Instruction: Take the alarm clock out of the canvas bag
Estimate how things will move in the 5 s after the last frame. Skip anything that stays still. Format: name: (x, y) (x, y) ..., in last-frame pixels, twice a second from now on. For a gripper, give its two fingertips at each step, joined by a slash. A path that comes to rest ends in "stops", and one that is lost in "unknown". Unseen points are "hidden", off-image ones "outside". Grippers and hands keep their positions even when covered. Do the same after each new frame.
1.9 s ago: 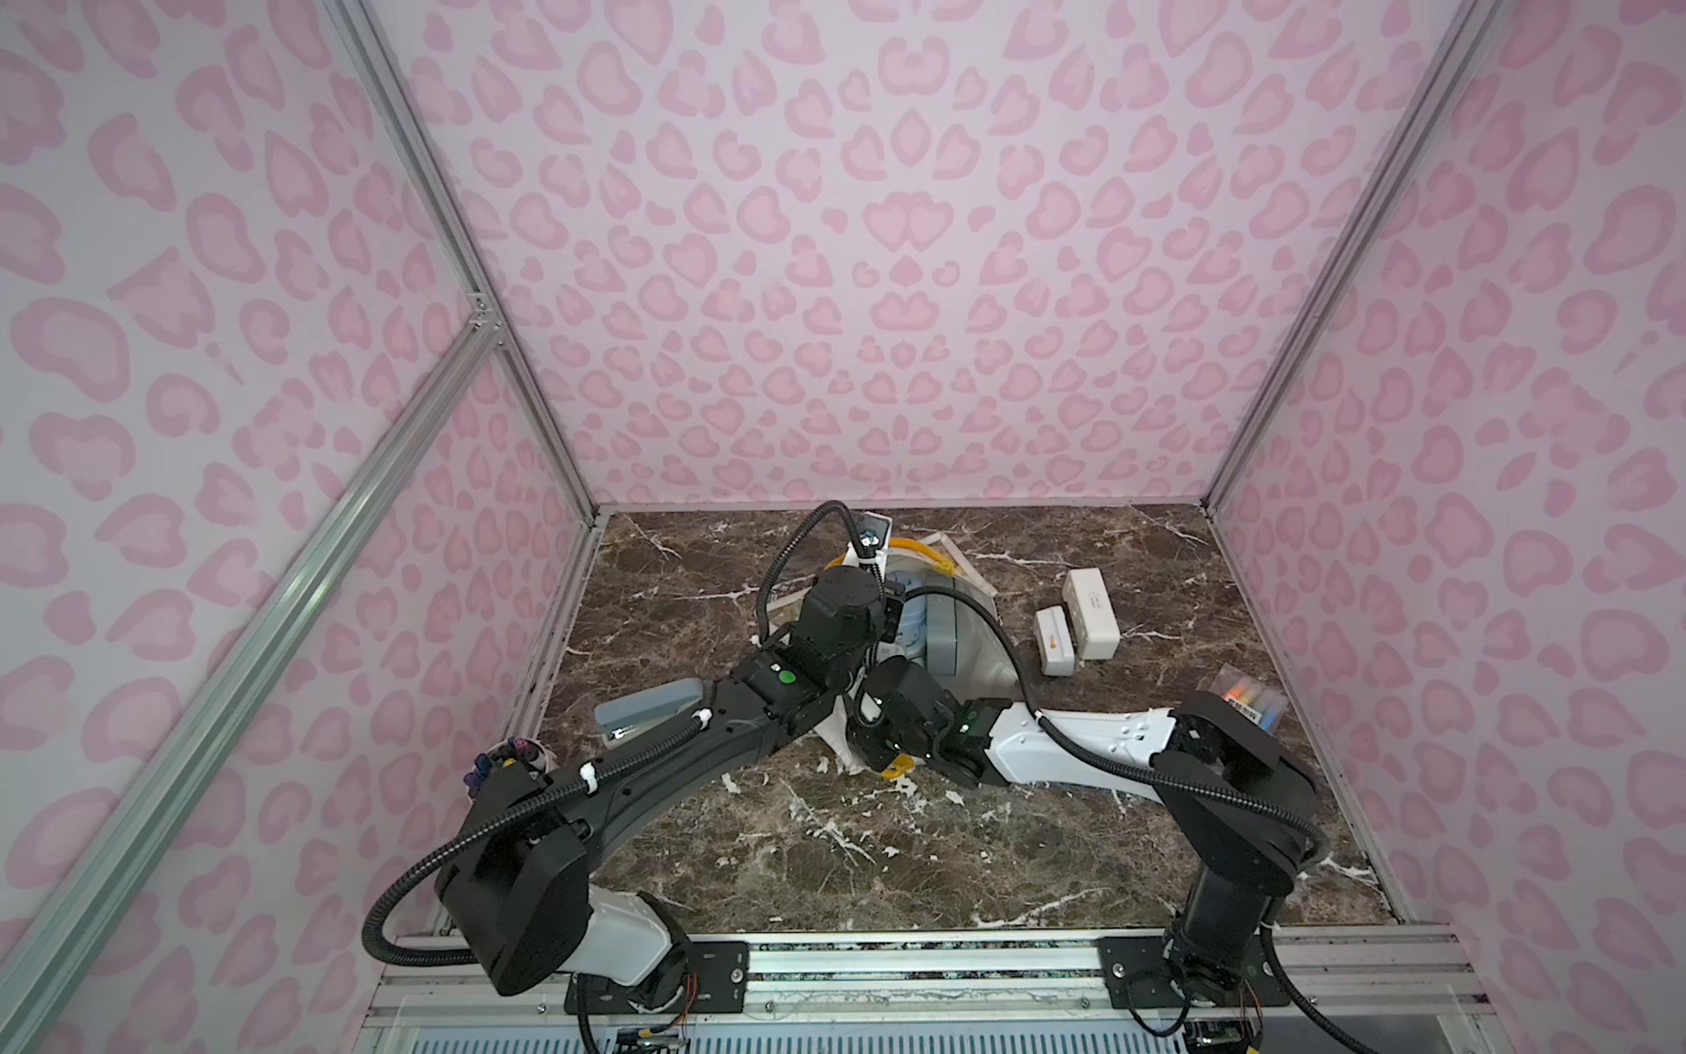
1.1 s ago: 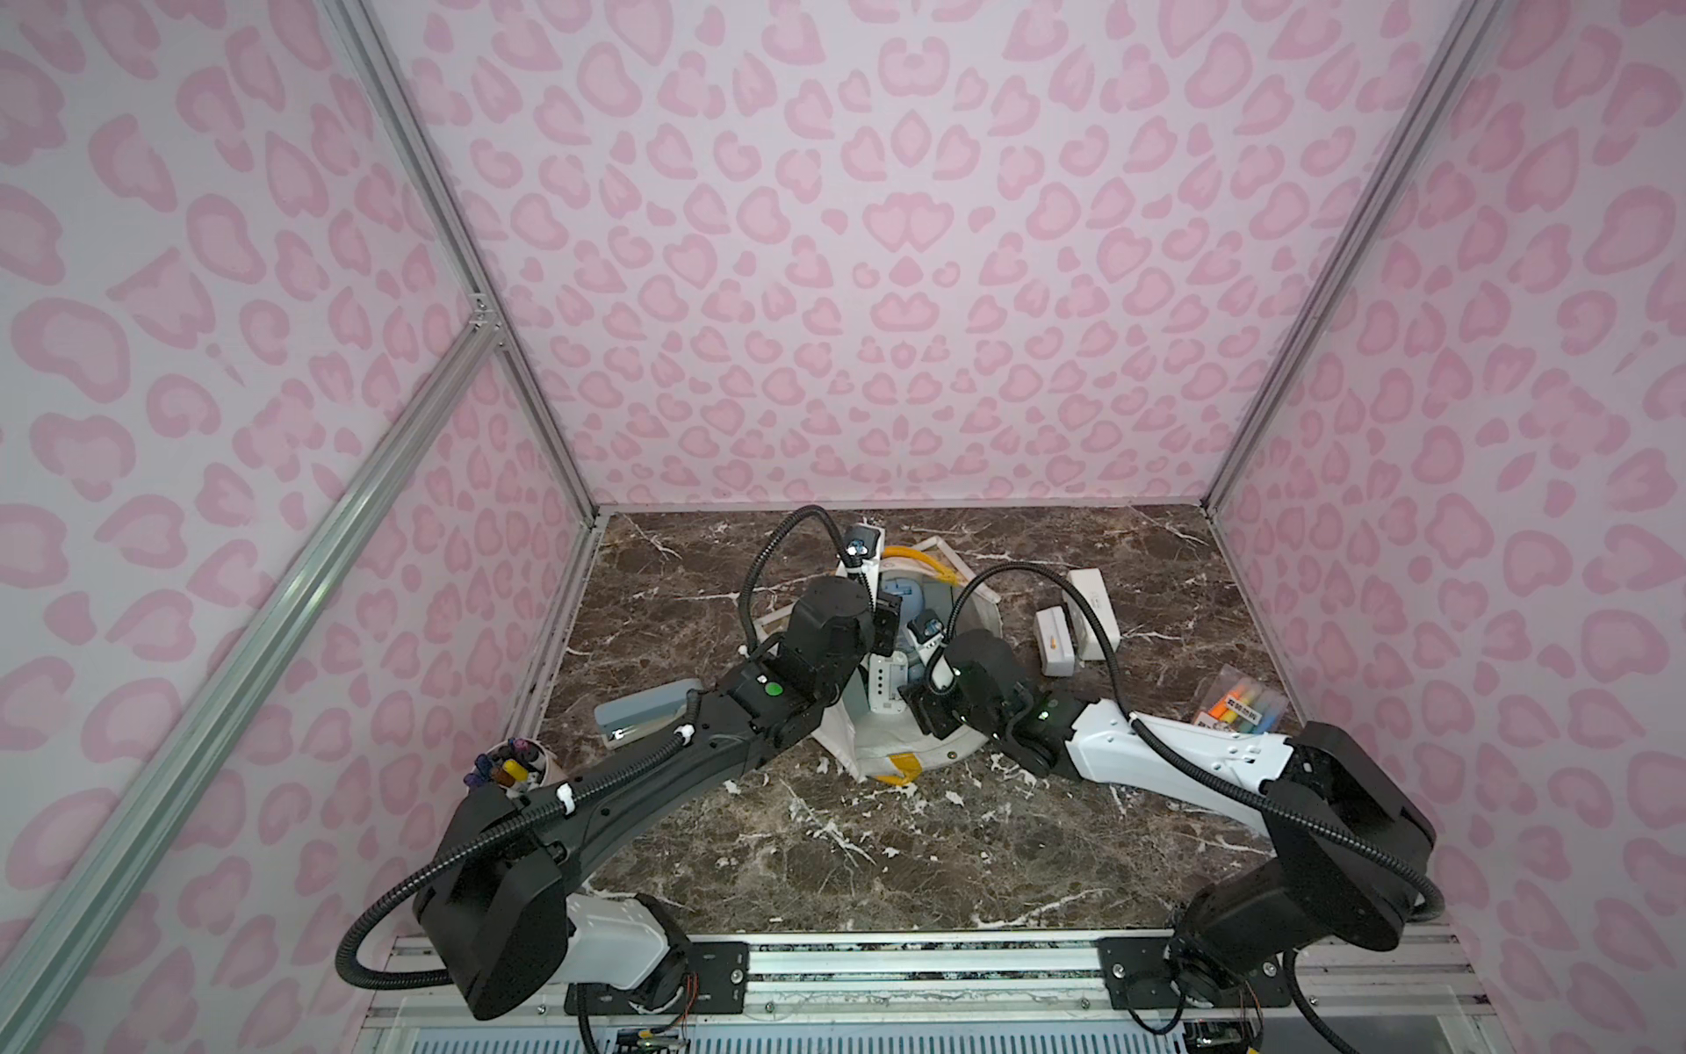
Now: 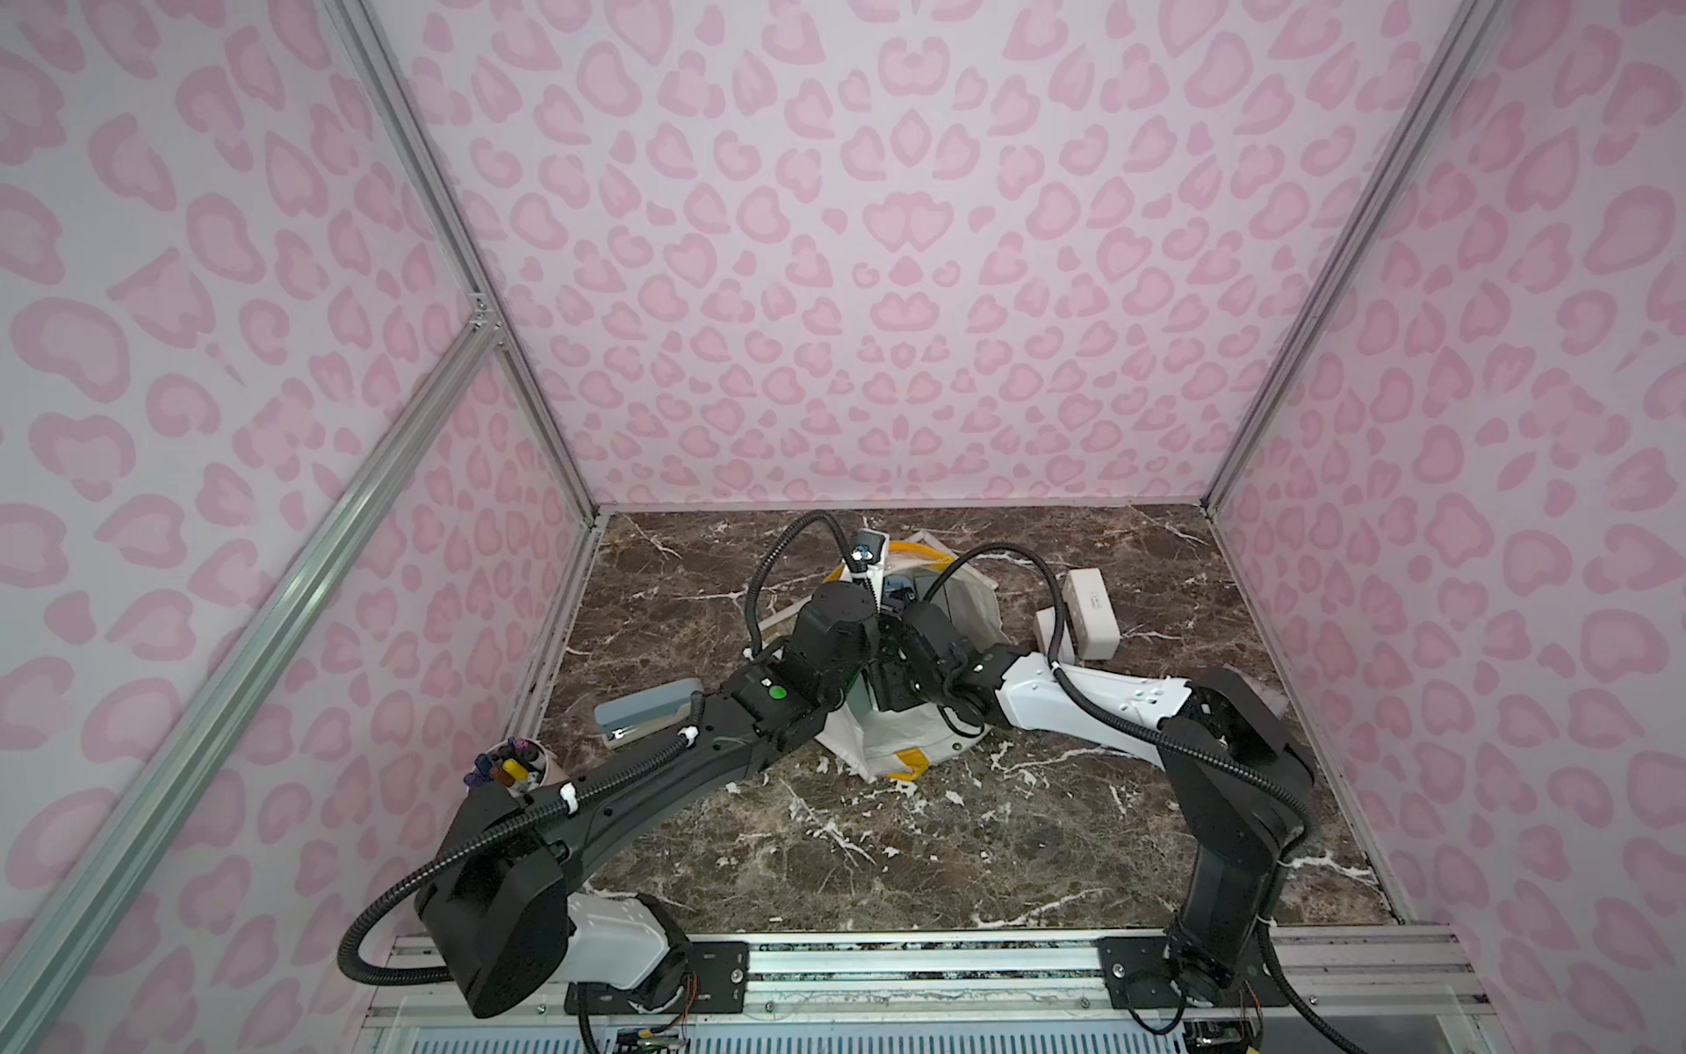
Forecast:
small white alarm clock: hidden hidden hidden hidden hidden hidden hidden hidden hidden (917, 664) (962, 656)
robot's right gripper: (872, 678)/(919, 663) (871, 687)/(920, 673) (874, 692)/(921, 680) (867, 692)/(914, 678) (868, 693)/(913, 680) (878, 693)/(913, 680) (876, 686)/(907, 672) (879, 686)/(910, 671) (896, 693)/(925, 676) (915, 700)/(944, 683) (953, 693)/(986, 679)

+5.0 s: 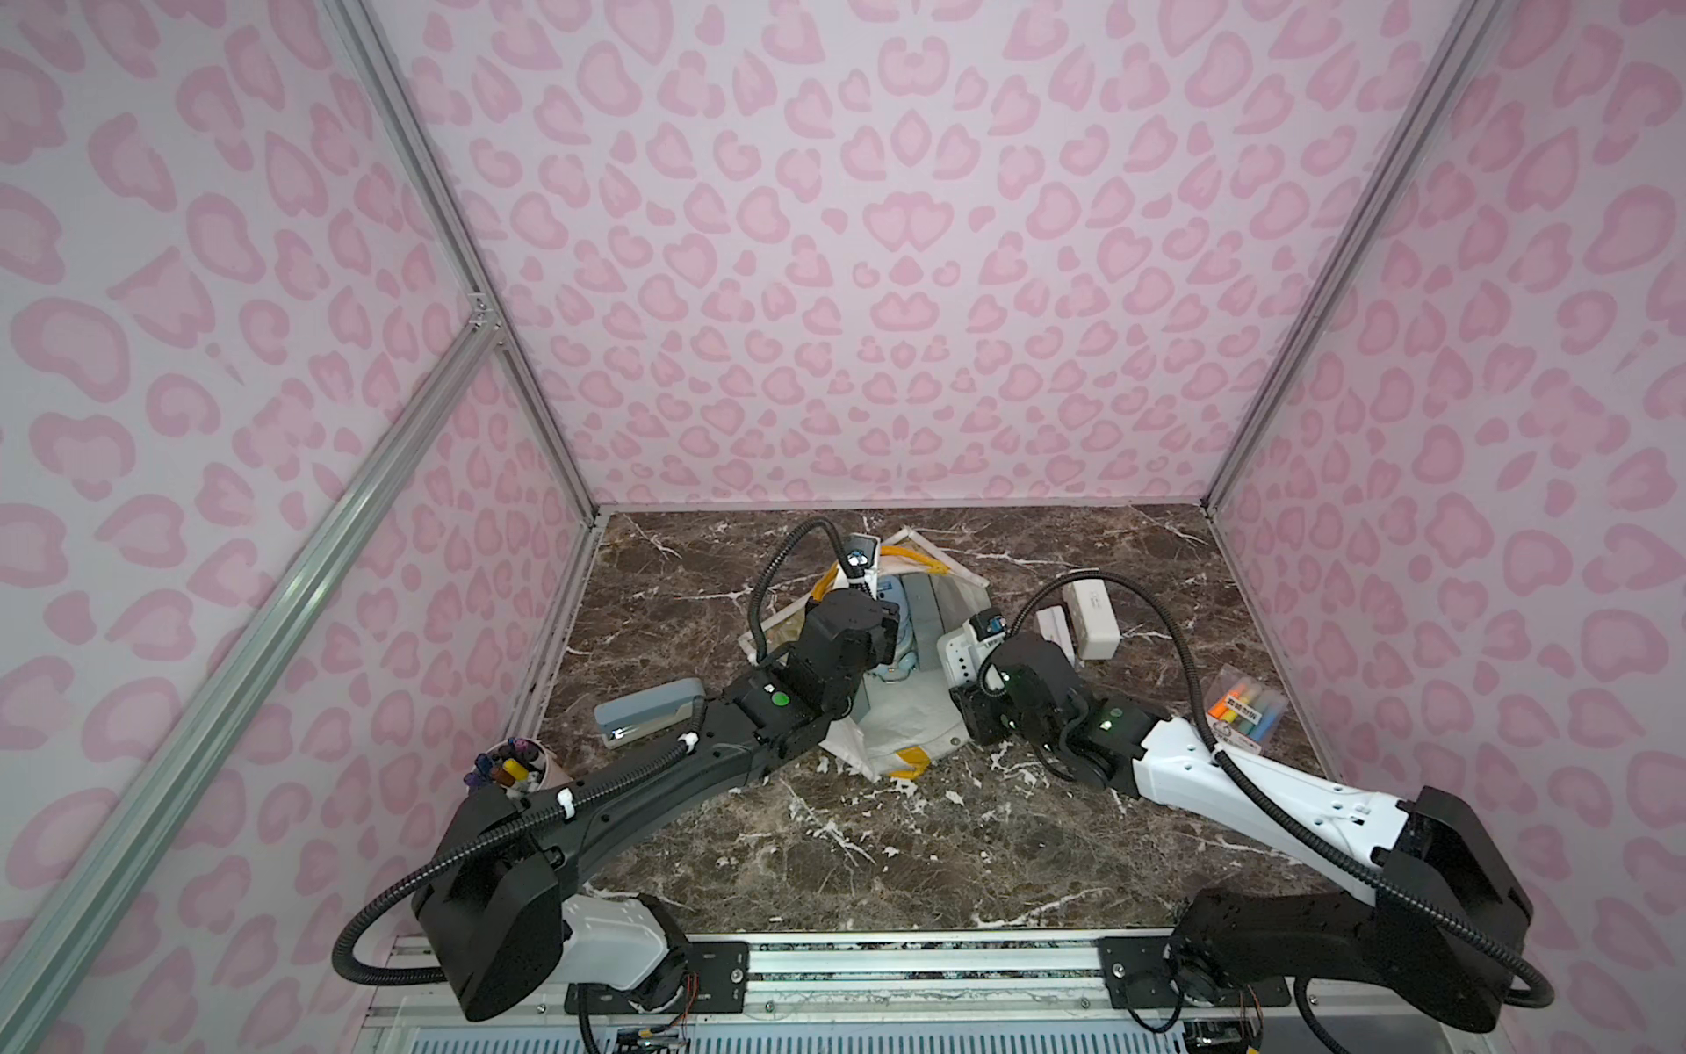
small white alarm clock: (962, 656) (1013, 646) (1039, 639) (1027, 639) (1016, 646) (1012, 657) stops
robot's left gripper: (868, 584)/(871, 584) (867, 584)/(870, 584) (867, 584)/(870, 584) (844, 595)/(846, 596) (827, 603)/(829, 604) (829, 603)/(832, 604) (831, 600)/(834, 601) (832, 598)/(835, 599) (835, 596)/(837, 597) stops
robot's right gripper: (953, 693)/(986, 679) (1003, 678)/(1038, 672) (1030, 673)/(1066, 672) (1013, 667)/(1046, 667) (1002, 670)/(1034, 668) (1001, 676)/(1033, 675) (1004, 678)/(1048, 677) (1009, 661)/(1056, 661) (965, 671)/(1009, 661) (908, 665)/(944, 663) (859, 660)/(886, 673)

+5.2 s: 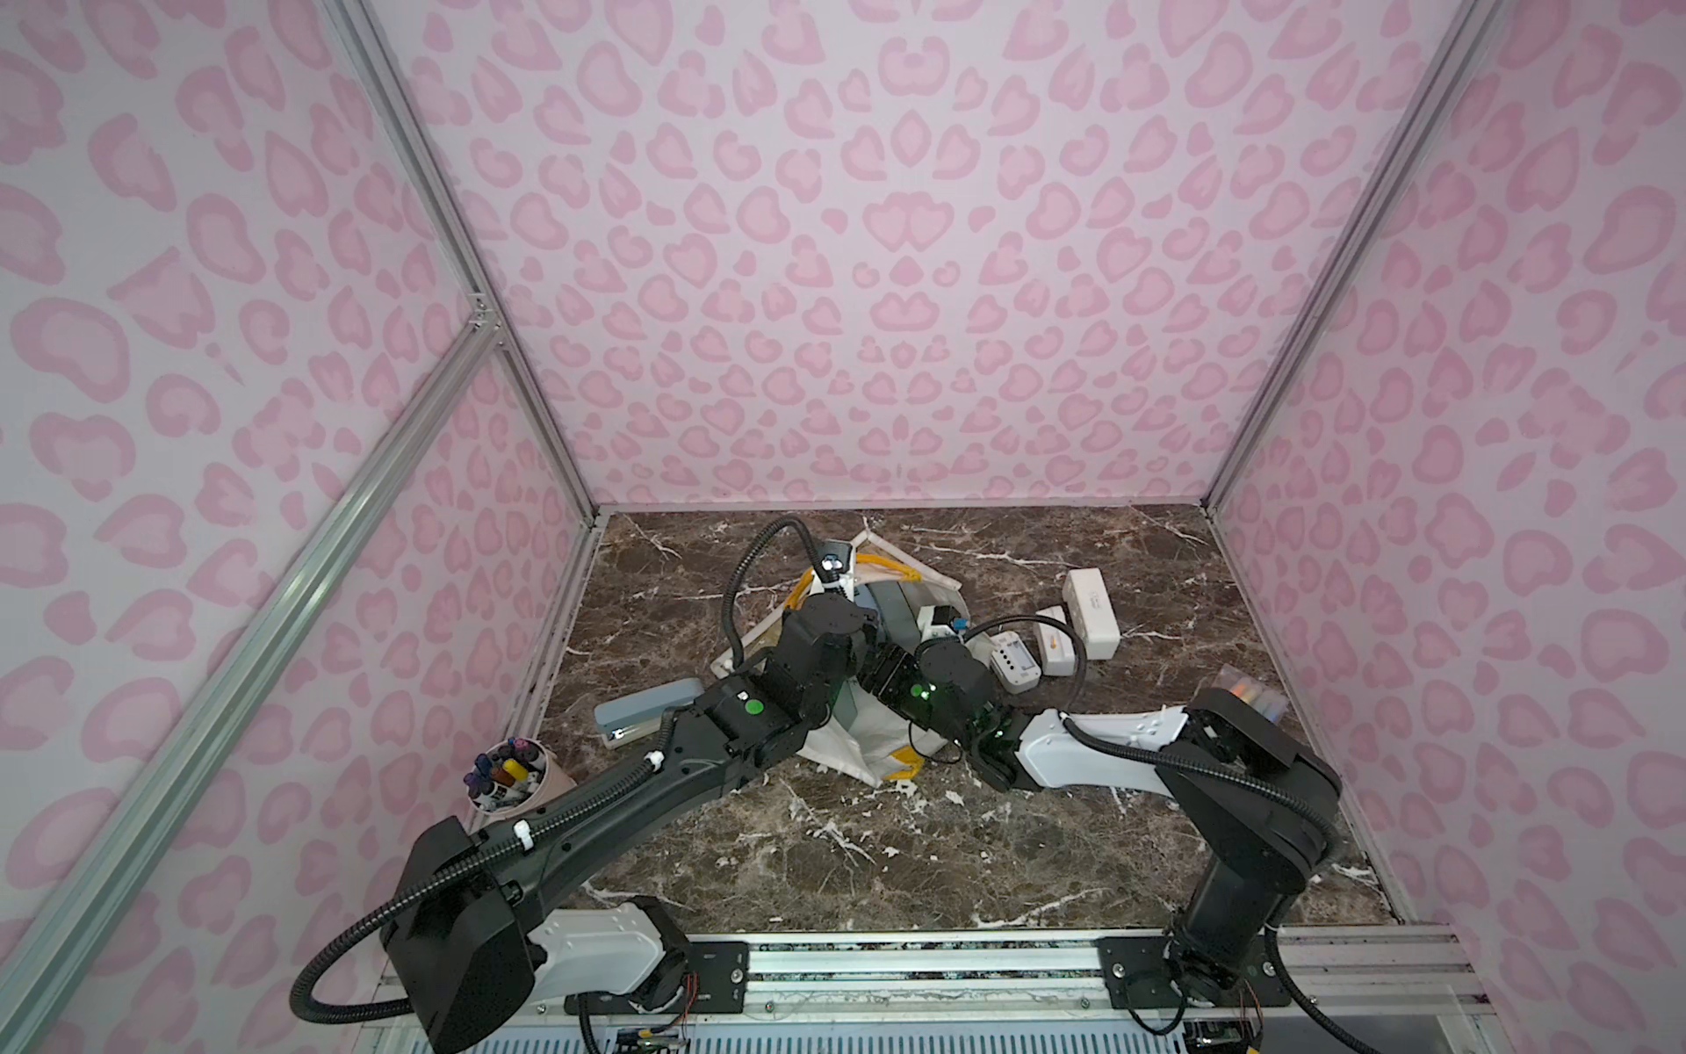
robot's right gripper: (849, 650)/(871, 667) (842, 634)/(860, 655) (846, 625)/(863, 649) (840, 617)/(855, 642) (838, 612)/(851, 638) (840, 609)/(852, 633) (842, 607)/(854, 629) (839, 600)/(851, 624) (838, 592)/(850, 616) stops

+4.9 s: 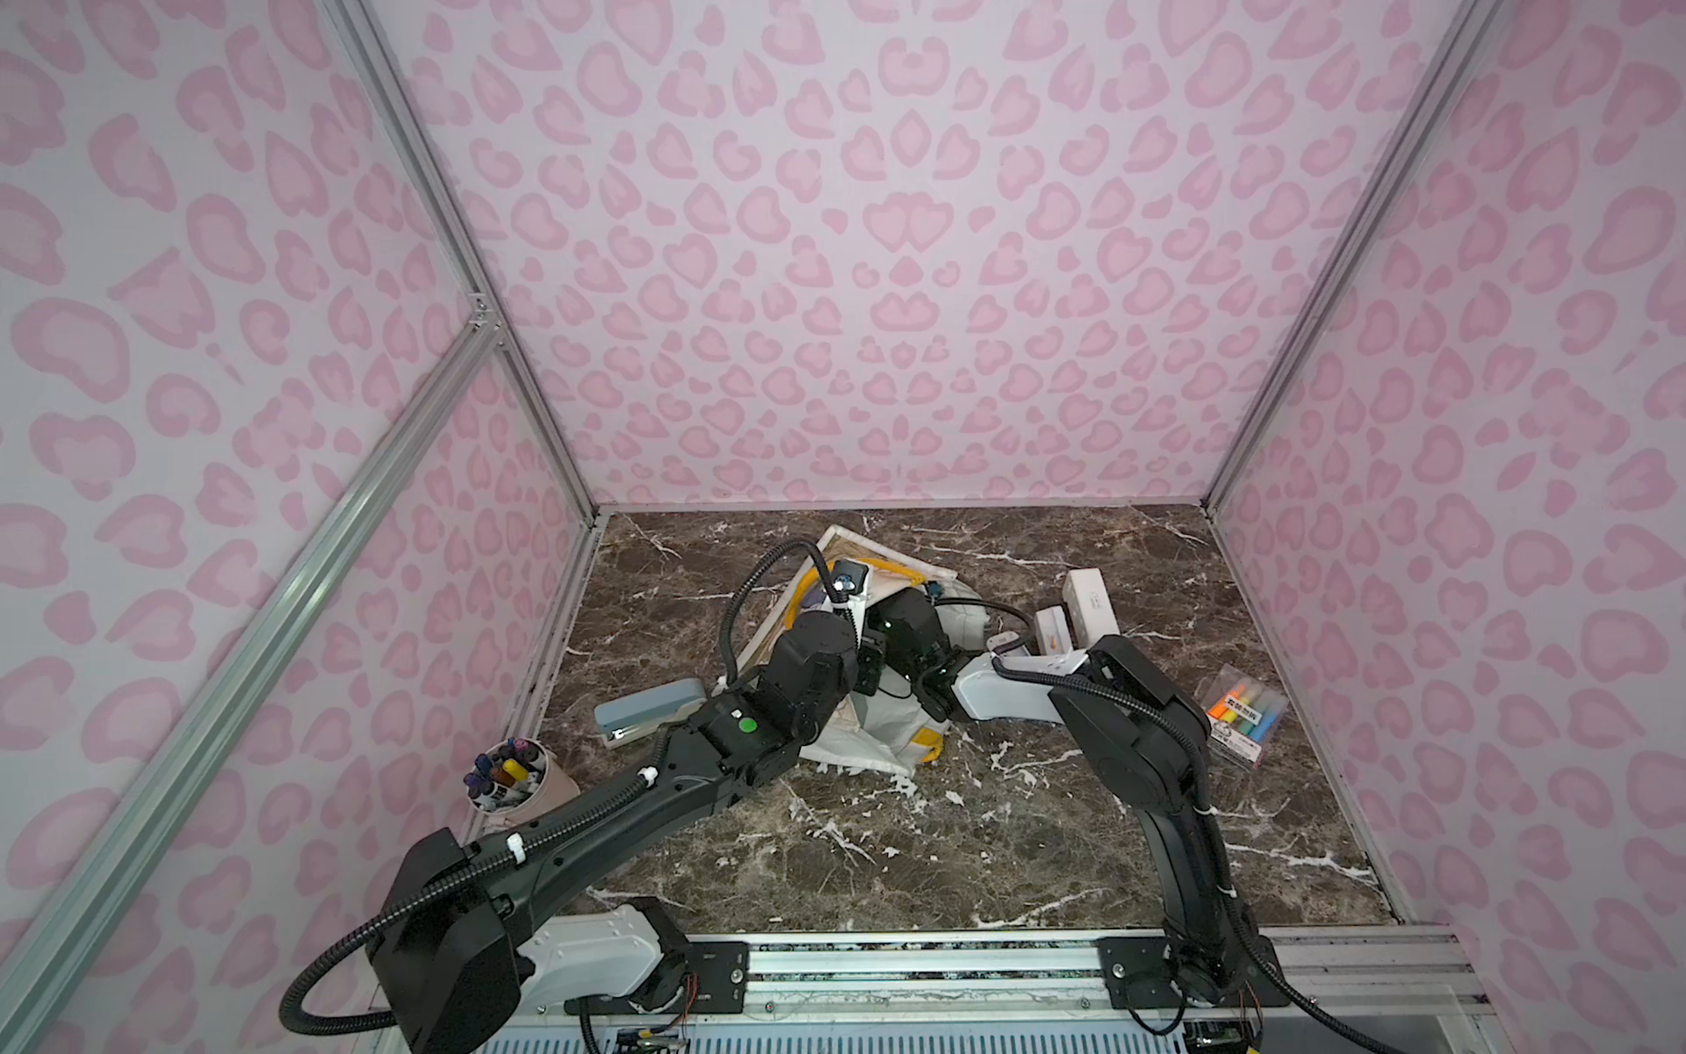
light blue square alarm clock: hidden hidden hidden hidden hidden (875, 651) (901, 651) (947, 662) (1020, 690) (1055, 732) (1064, 745)
robot's left gripper: (867, 612)/(869, 613) (866, 612)/(869, 613) (861, 610)/(864, 611) (858, 608)/(861, 609) (855, 601)/(858, 601) (849, 594)/(851, 595) (841, 591)/(844, 591) stops
robot's right gripper: (835, 591)/(845, 610) (835, 593)/(844, 609) (839, 599)/(849, 615) (848, 606)/(859, 622) (860, 613)/(873, 627) (866, 621)/(880, 632) (894, 636)/(908, 644) (953, 651)/(965, 657) (1026, 679)/(1037, 688) (1065, 721)/(1076, 734) (1074, 734)/(1085, 749)

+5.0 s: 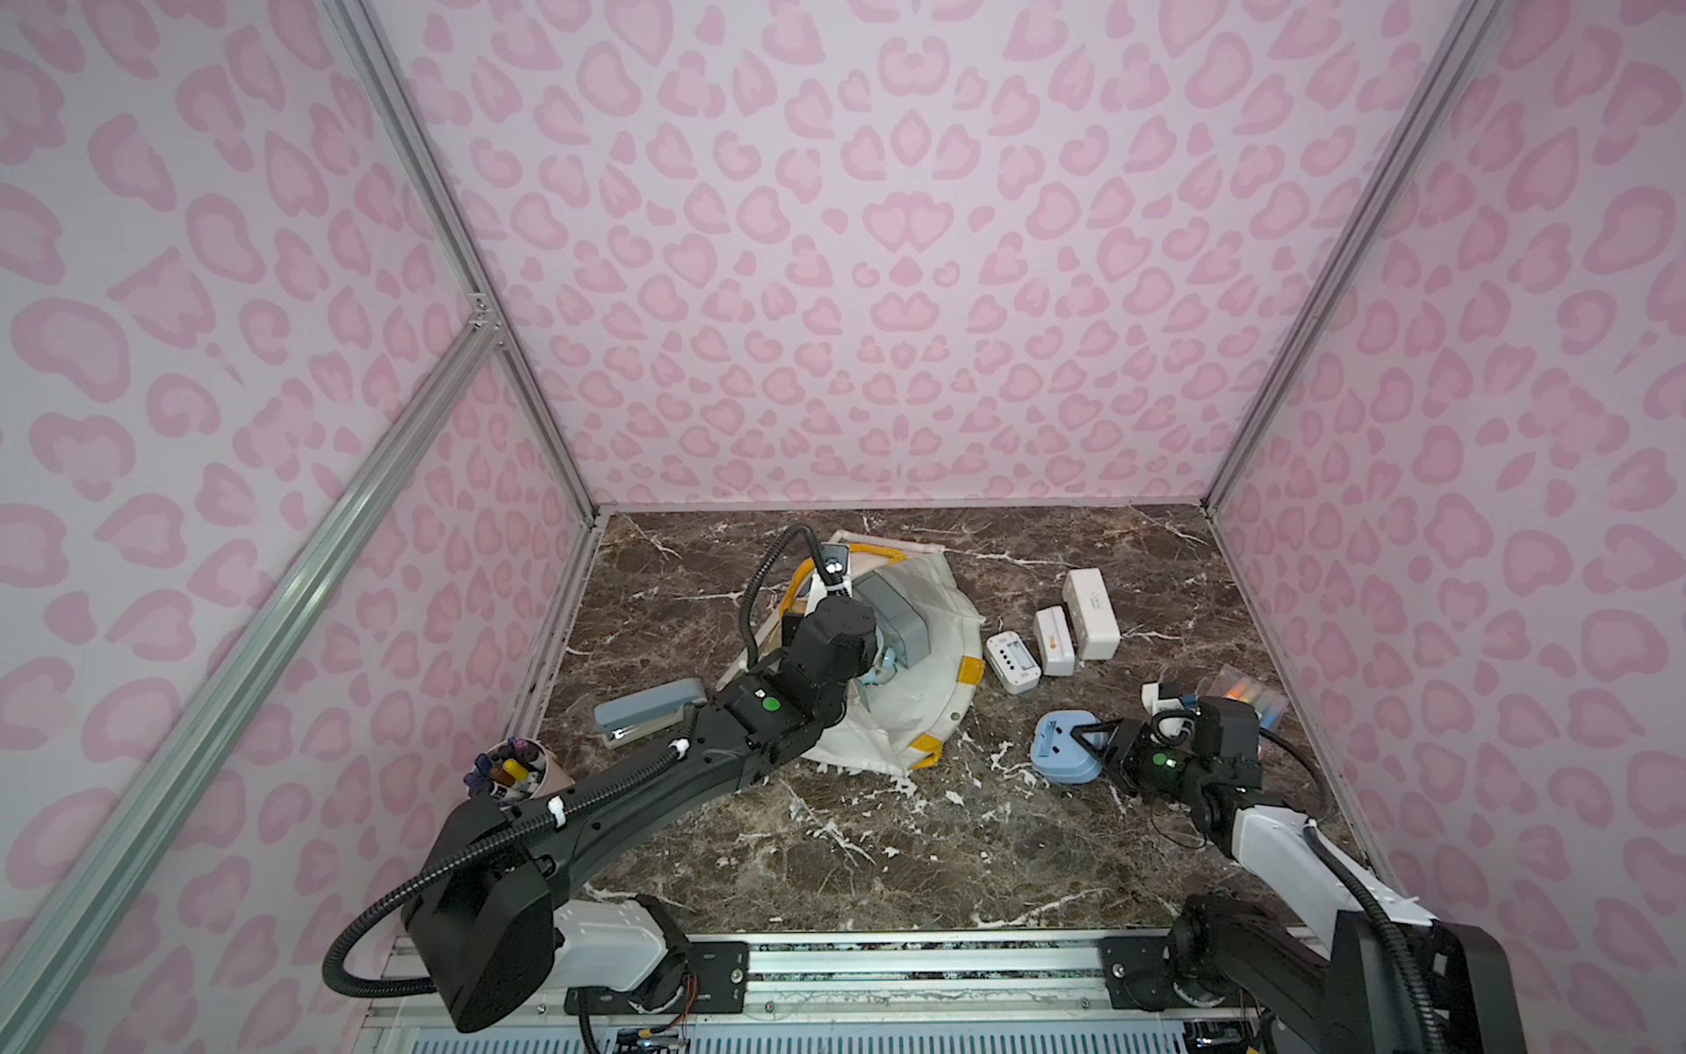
robot's right gripper: (1074, 733)/(1084, 748) (1072, 723)/(1083, 738) (1075, 704)/(1088, 721) (1087, 713)/(1110, 742) (1095, 704)/(1119, 732) (1080, 688)/(1111, 706) (1040, 686)/(1076, 696) (1001, 669)/(1041, 672) (942, 650)/(981, 642) (916, 649)/(955, 632) (896, 643)/(936, 623)

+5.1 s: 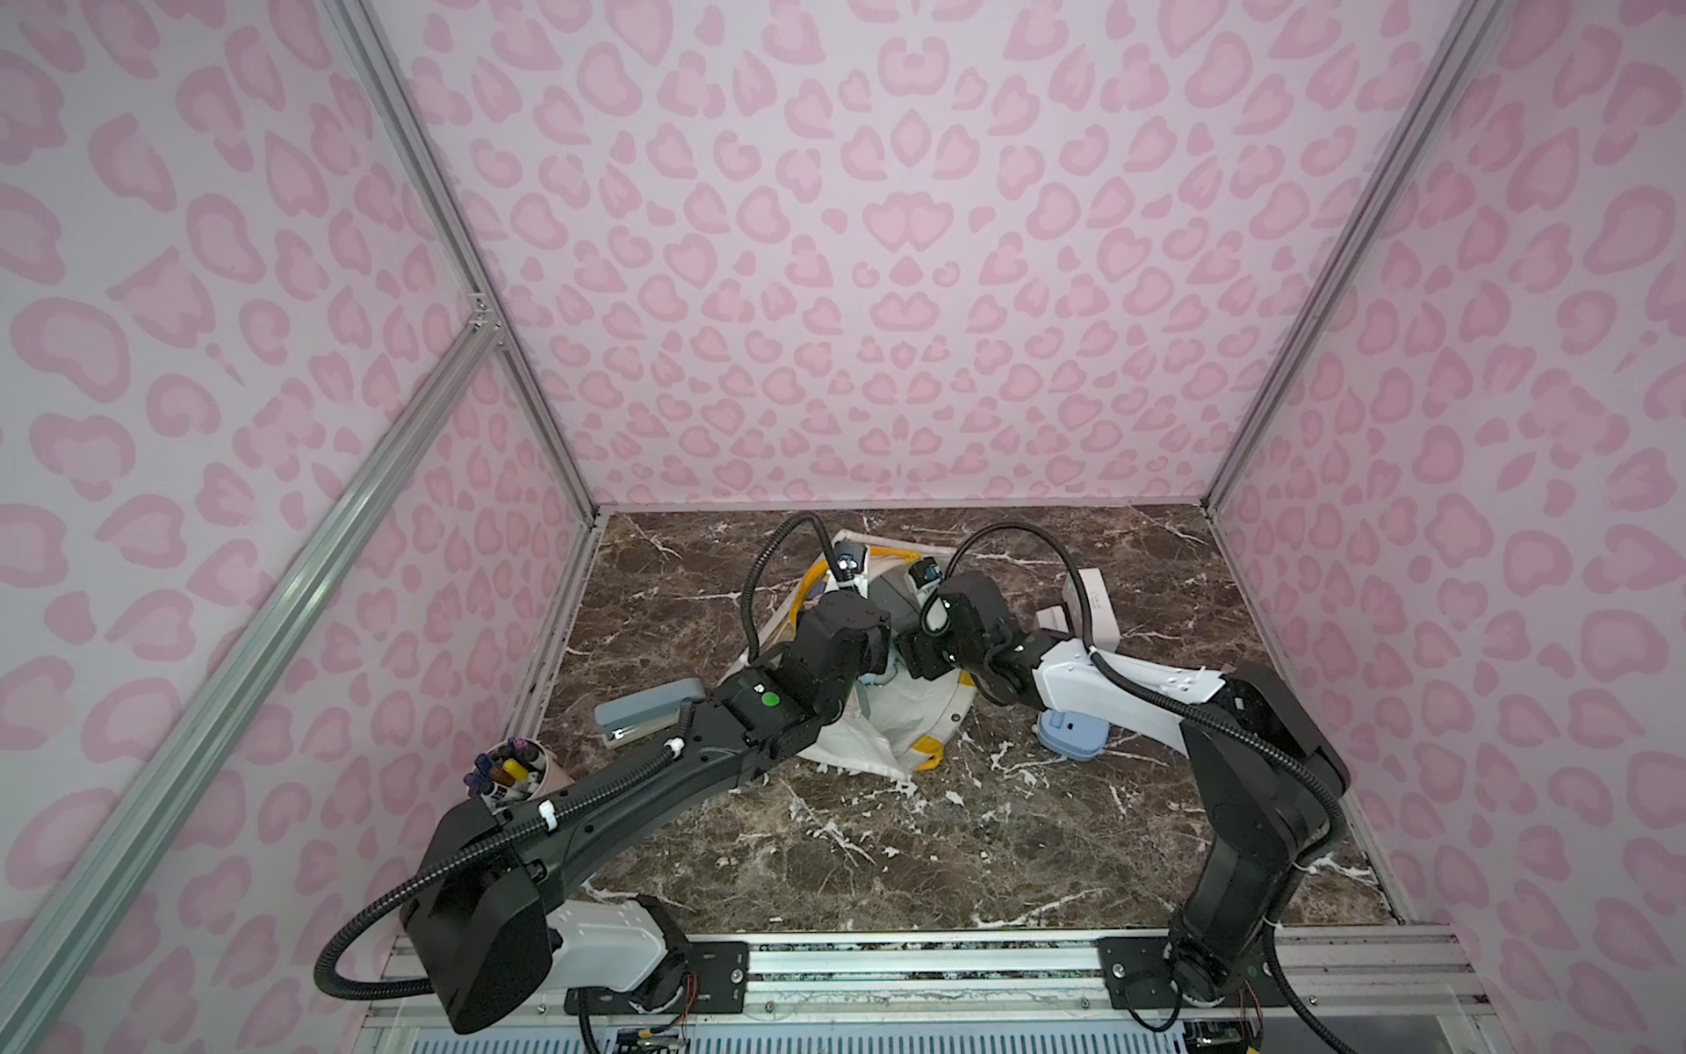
gray rectangular clock: (890, 619) (890, 619) (890, 619) (890, 619) (893, 621) (906, 629) (918, 639) (935, 647) (963, 646) (995, 641) (1030, 622)
robot's right gripper: (895, 642)/(934, 622) (883, 636)/(920, 616) (886, 637)/(910, 622) (885, 638)/(906, 625) (895, 649)/(916, 636) (910, 664)/(931, 650) (921, 670)/(943, 657) (940, 677)/(962, 663) (966, 677)/(989, 664) (995, 669)/(1019, 658) (1027, 650)/(1053, 643)

